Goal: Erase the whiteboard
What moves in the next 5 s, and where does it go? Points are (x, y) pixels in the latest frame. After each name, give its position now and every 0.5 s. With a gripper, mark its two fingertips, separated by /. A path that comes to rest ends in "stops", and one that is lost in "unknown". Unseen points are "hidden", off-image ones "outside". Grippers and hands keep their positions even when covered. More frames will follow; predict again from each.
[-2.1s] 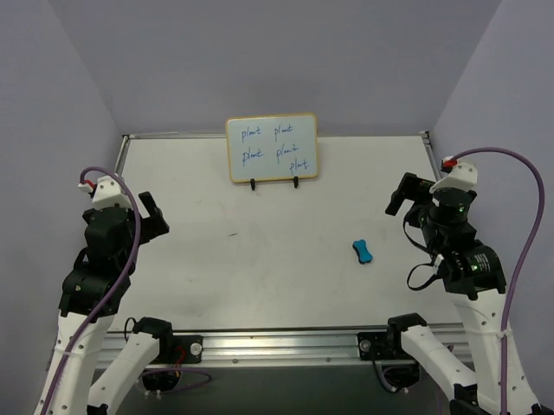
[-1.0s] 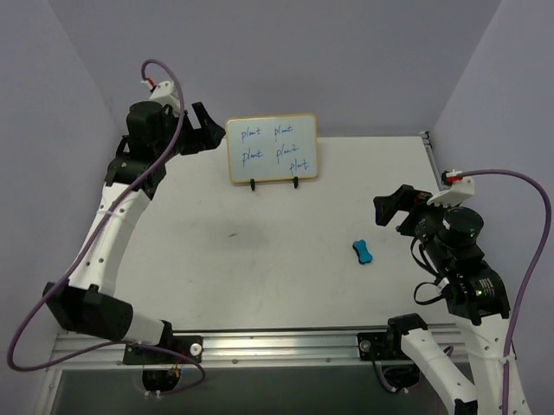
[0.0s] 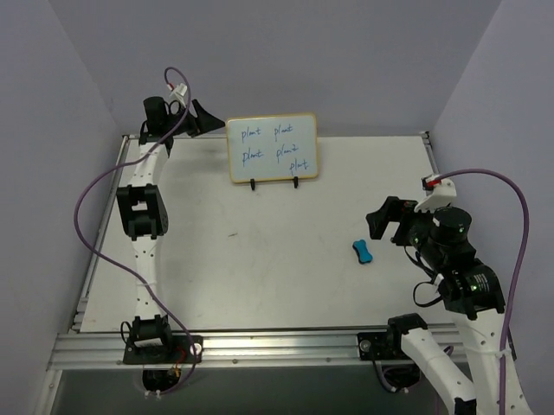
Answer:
yellow-framed whiteboard: (272, 148) (272, 148) (272, 148) (272, 148) (272, 148) (273, 148) (272, 148) (269, 146) (269, 143) (266, 133) (264, 126)
robot's left gripper: (215, 126)/(225, 122) (228, 133)/(234, 129) (241, 132)/(246, 129) (239, 128)/(243, 126) (241, 126)/(243, 125) (242, 125)/(243, 125) (240, 125)/(240, 125) (237, 125)/(237, 125) (236, 123)/(236, 123) (234, 117)/(234, 116) (224, 98)/(224, 98)
robot's right gripper: (368, 215)/(400, 216) (363, 216)/(394, 215) (361, 217)/(391, 216) (358, 218)/(388, 217) (356, 220)/(385, 219) (355, 221)/(383, 220) (355, 222)/(383, 220) stops

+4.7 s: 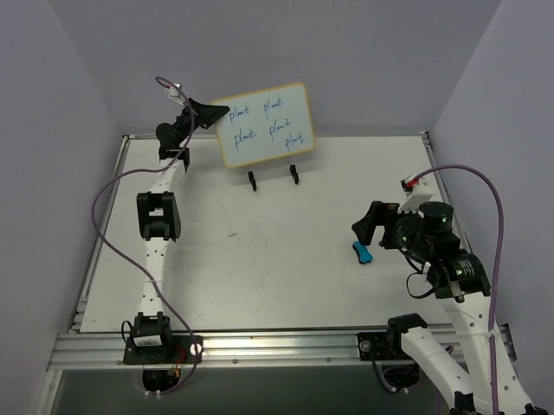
yellow-framed whiteboard: (264, 125) (263, 127) (285, 197) (271, 246) (258, 271) (259, 271) (260, 271) (260, 272) (263, 273) stops
blue bone-shaped eraser: (363, 252) (363, 252) (363, 252) (363, 252) (363, 252) (363, 252) (363, 252) (362, 252) (359, 244) (289, 249) (248, 249)
robot's left gripper: (228, 106)/(228, 106) (223, 102)/(222, 102) (249, 167)/(249, 167) (233, 229)/(234, 229) (226, 244)/(227, 244) (226, 245)/(227, 245) (229, 244)/(230, 245) (230, 245)/(231, 245) (231, 244)/(232, 245) (236, 240)/(237, 240) (233, 240)/(234, 240)
robot's right gripper: (354, 225)/(382, 224) (357, 221)/(387, 223) (369, 204)/(402, 210) (355, 212)/(386, 217) (342, 238)/(368, 239) (342, 247)/(364, 247) (350, 248)/(365, 250) (356, 252)/(364, 253) (356, 245)/(362, 246) (288, 245)/(293, 245) (238, 250)/(244, 249)

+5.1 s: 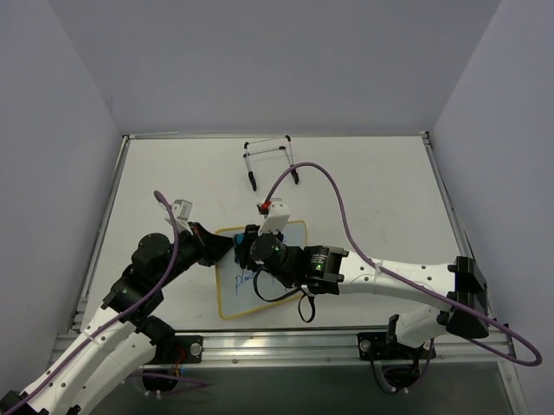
yellow-framed whiteboard: (262, 268) (261, 267) (259, 266) (258, 267) (256, 266) (255, 263) stops
blue bone-shaped eraser: (240, 249) (246, 240) (241, 238) (255, 238) (246, 246) (233, 250) (237, 233) (239, 224) (238, 228) (238, 232) (234, 237)
robot's left gripper: (233, 240)/(234, 240) (231, 240)/(232, 240) (229, 240)/(230, 240) (229, 240)/(230, 240) (228, 240)/(229, 240) (226, 240)/(227, 240) (223, 237)/(224, 238) (223, 237)/(224, 238) (224, 239)/(225, 240) stops
robot's right gripper: (238, 249)/(244, 248) (244, 239)/(250, 239) (234, 238)/(240, 238) (251, 235)/(256, 237) (246, 243)/(252, 244) (229, 252)/(234, 253) (231, 235)/(236, 237) (237, 220)/(241, 222) (232, 230)/(237, 232) (234, 233)/(239, 235) (229, 238)/(235, 240)

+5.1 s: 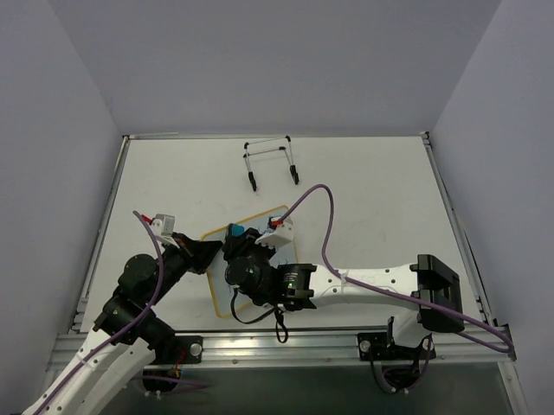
yellow-framed whiteboard: (251, 261) (251, 261) (250, 258) (250, 257) (252, 254) (255, 252) (255, 250) (257, 240) (261, 230) (265, 228) (272, 229)
blue bone-shaped eraser: (234, 238) (237, 240) (259, 230) (258, 228) (252, 230) (272, 220) (265, 228) (256, 237) (271, 231) (284, 231) (282, 224)
robot's left gripper: (220, 242)/(221, 242) (220, 242)/(221, 242) (221, 241)/(222, 241) (221, 238)/(222, 238) (225, 235)/(226, 235) (225, 232)/(226, 232) (226, 231)/(227, 231) (229, 223)/(230, 223) (235, 229)/(236, 229) (241, 232)/(242, 232) (246, 232)/(247, 233)
robot's right gripper: (228, 240)/(234, 241) (227, 245)/(232, 247) (256, 229)/(261, 230) (255, 229)/(260, 228) (250, 231)/(254, 230) (274, 217)/(278, 216) (259, 235)/(263, 233) (241, 241)/(246, 240) (274, 232)/(277, 231) (281, 232)/(285, 232) (279, 224)/(282, 223)

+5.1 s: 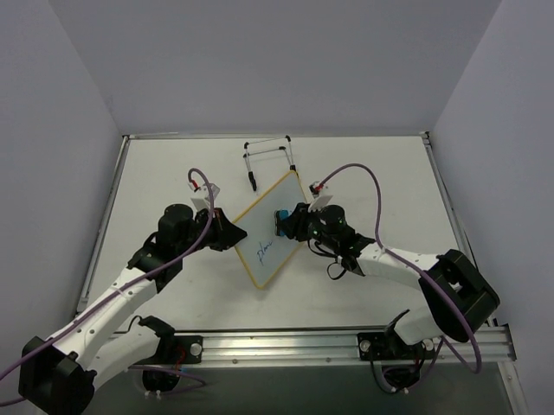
yellow-framed whiteboard: (274, 229) (279, 232) (279, 233) (285, 237) (291, 249) (290, 248) (287, 241) (287, 239) (287, 240) (291, 244) (295, 248)
blue bone-shaped eraser: (281, 223) (301, 214) (286, 225) (262, 247) (287, 256) (280, 265) (270, 270) (277, 263) (264, 258) (282, 266) (300, 262)
robot's left gripper: (246, 233)/(247, 233) (250, 238)/(251, 239) (250, 239)/(251, 239) (252, 240)/(253, 241) (259, 251)/(259, 251) (255, 247)/(256, 247) (254, 242)/(255, 242) (256, 244)/(257, 244) (255, 242)/(255, 242) (257, 245)/(258, 245) (261, 249)/(262, 249)
robot's right gripper: (280, 222)/(284, 222) (307, 206)/(311, 206) (283, 225)/(287, 224) (256, 248)/(261, 246) (295, 254)/(299, 254) (272, 269)/(276, 267) (261, 267)/(266, 266) (286, 268)/(291, 268) (256, 256)/(261, 256) (284, 271)/(289, 272) (298, 263)/(303, 264)

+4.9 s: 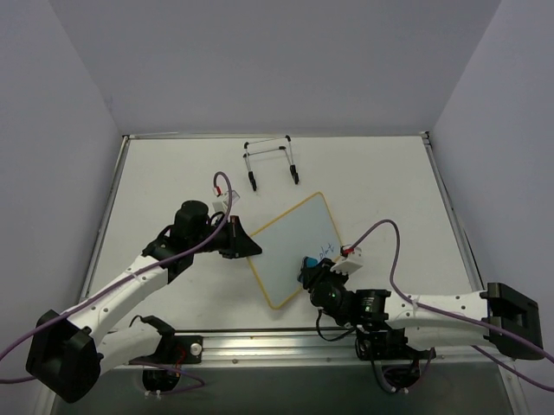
yellow-framed whiteboard: (296, 249) (293, 246) (291, 243) (293, 245) (293, 245) (291, 242) (290, 239) (290, 238) (291, 240) (289, 237) (288, 236)
blue bone-shaped eraser: (307, 270) (284, 246) (270, 239) (321, 240) (327, 238) (316, 238) (324, 239) (324, 235) (311, 234) (316, 243) (318, 244)
robot's right gripper: (304, 270)/(309, 272) (277, 246)/(282, 246) (264, 239)/(269, 240) (316, 241)/(320, 243) (325, 238)/(329, 240) (306, 241)/(310, 242) (322, 238)/(325, 240) (323, 236)/(326, 238) (305, 234)/(308, 236) (315, 245)/(319, 247) (316, 244)/(320, 246)

